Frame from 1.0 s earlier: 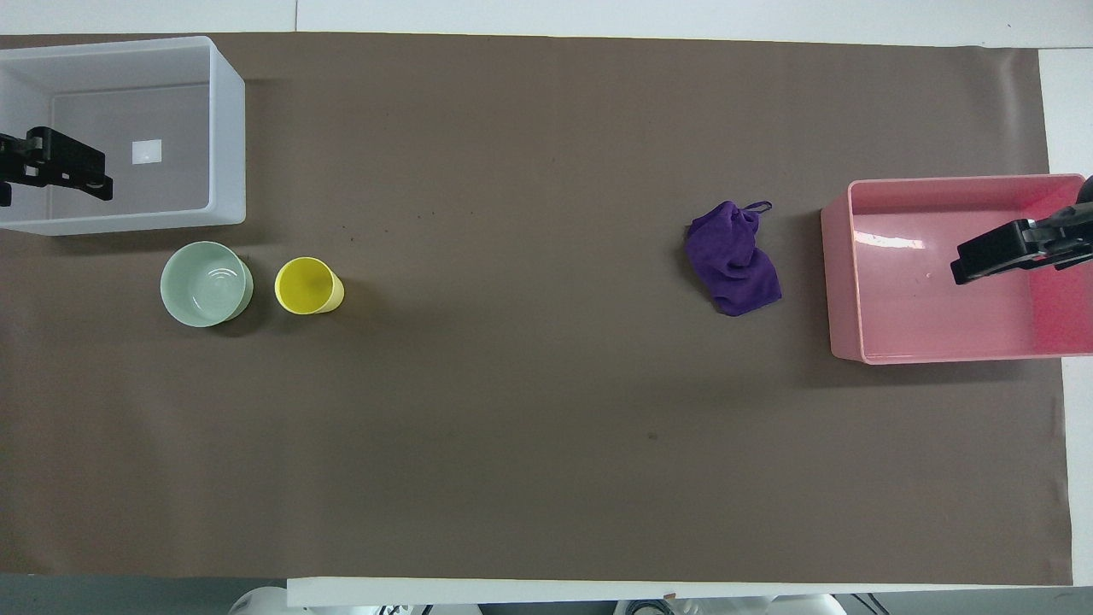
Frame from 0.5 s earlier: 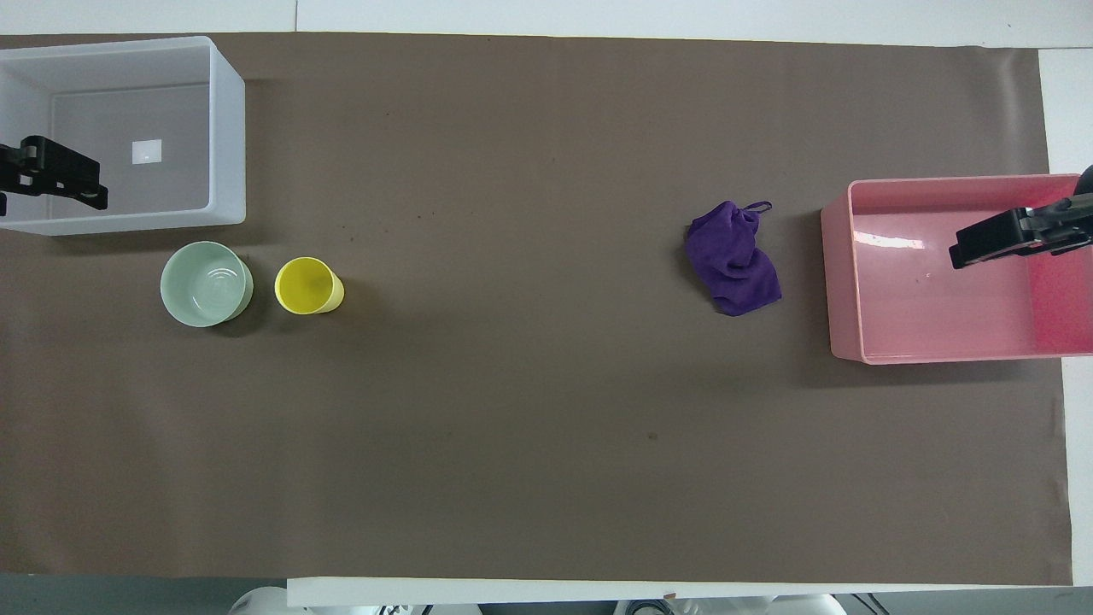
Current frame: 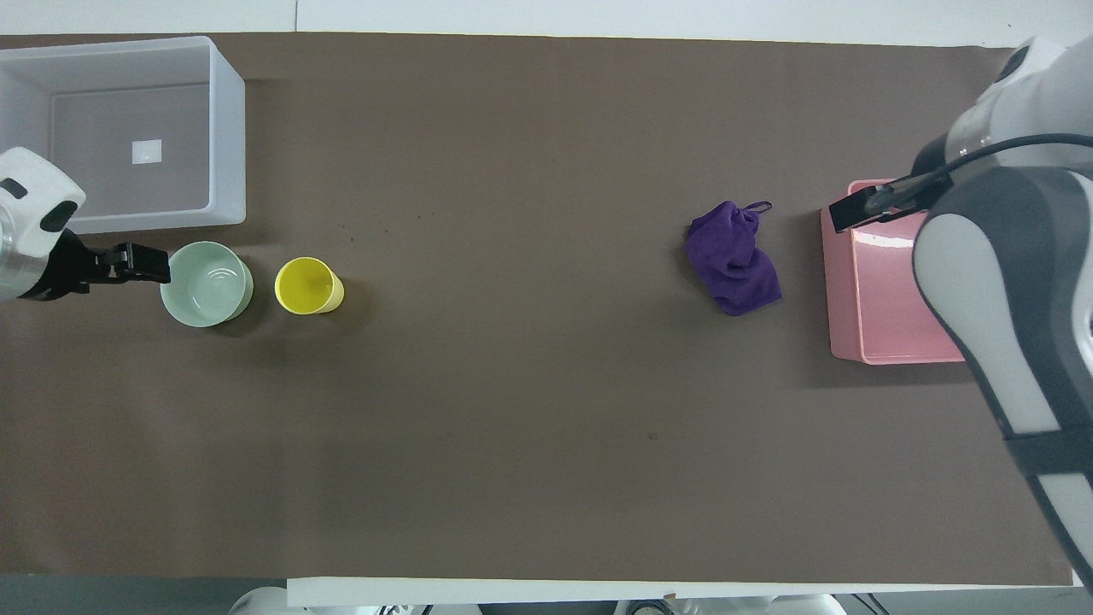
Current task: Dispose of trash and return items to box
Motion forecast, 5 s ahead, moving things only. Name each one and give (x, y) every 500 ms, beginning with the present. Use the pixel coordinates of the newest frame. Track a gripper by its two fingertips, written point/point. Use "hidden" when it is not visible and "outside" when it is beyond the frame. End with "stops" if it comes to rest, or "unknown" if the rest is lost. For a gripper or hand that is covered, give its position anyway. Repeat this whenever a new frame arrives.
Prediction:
pale green bowl: (207, 284) (207, 284) (197, 277) (158, 226) (133, 137) (160, 128) stops
yellow cup: (309, 285) (309, 285) (309, 285) (309, 285) (309, 285) (309, 285) (309, 285) (309, 285) (305, 284) (211, 168) (164, 135)
purple cloth: (733, 258) (733, 258) (733, 258) (745, 251) (808, 235) (892, 248) (948, 285) (938, 298) (923, 299) stops
robot's left gripper: (160, 270)/(83, 280) (194, 279)/(139, 293) (182, 281)/(176, 283) (115, 246)/(112, 247) (98, 140)/(96, 141) (126, 117)/(101, 127) (241, 199)/(167, 218) (284, 279)/(237, 290) (280, 292)/(276, 293) (207, 179)/(205, 180) (121, 151)/(119, 153)
robot's right gripper: (921, 205)/(843, 224) (799, 203)/(737, 220) (756, 228)/(700, 243) (734, 241)/(722, 245) (816, 213)/(808, 214) (983, 220)/(973, 221) (1034, 267)/(1025, 268) (971, 285)/(952, 287) (1002, 257)/(935, 266) (957, 247)/(882, 255) (1037, 259)/(948, 271)

